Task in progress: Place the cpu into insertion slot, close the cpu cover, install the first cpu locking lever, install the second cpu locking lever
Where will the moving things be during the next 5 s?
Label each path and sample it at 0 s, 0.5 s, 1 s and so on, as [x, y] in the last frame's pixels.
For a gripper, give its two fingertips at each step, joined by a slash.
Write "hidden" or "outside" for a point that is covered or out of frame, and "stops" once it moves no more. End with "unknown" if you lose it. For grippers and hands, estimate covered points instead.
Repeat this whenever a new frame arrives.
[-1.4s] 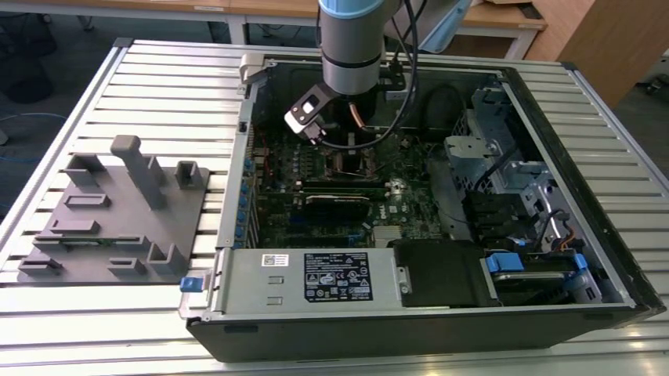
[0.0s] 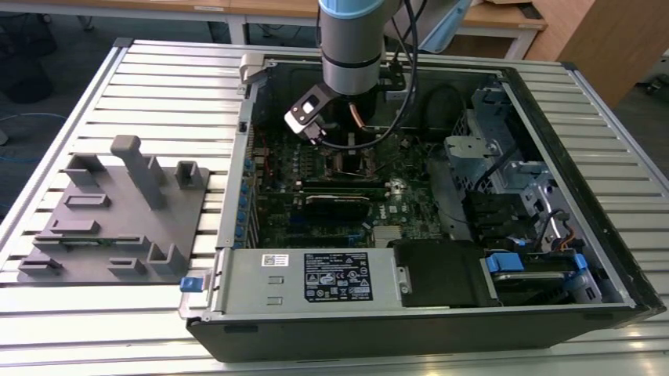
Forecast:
gripper: [351, 175]/[350, 156] [351, 177]/[350, 155] [351, 176]/[350, 154] [352, 173]/[350, 151] [352, 172]/[350, 150] [352, 172]/[350, 150] [352, 169]/[350, 153] [351, 162]/[351, 161] stops

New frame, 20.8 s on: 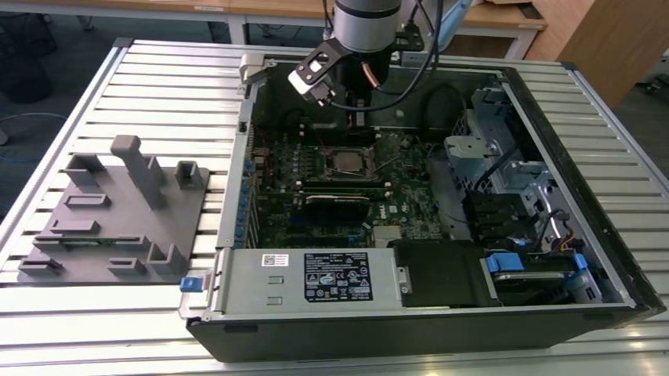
gripper: [354, 142]/[354, 141] [354, 141]/[354, 141] [356, 141]/[356, 141] [360, 142]/[360, 141] [364, 142]/[364, 142] [364, 141]/[364, 141] [364, 140]/[364, 140] [364, 139]/[364, 139] [364, 138]/[364, 138] [365, 138]/[365, 138] [374, 138]/[374, 138]

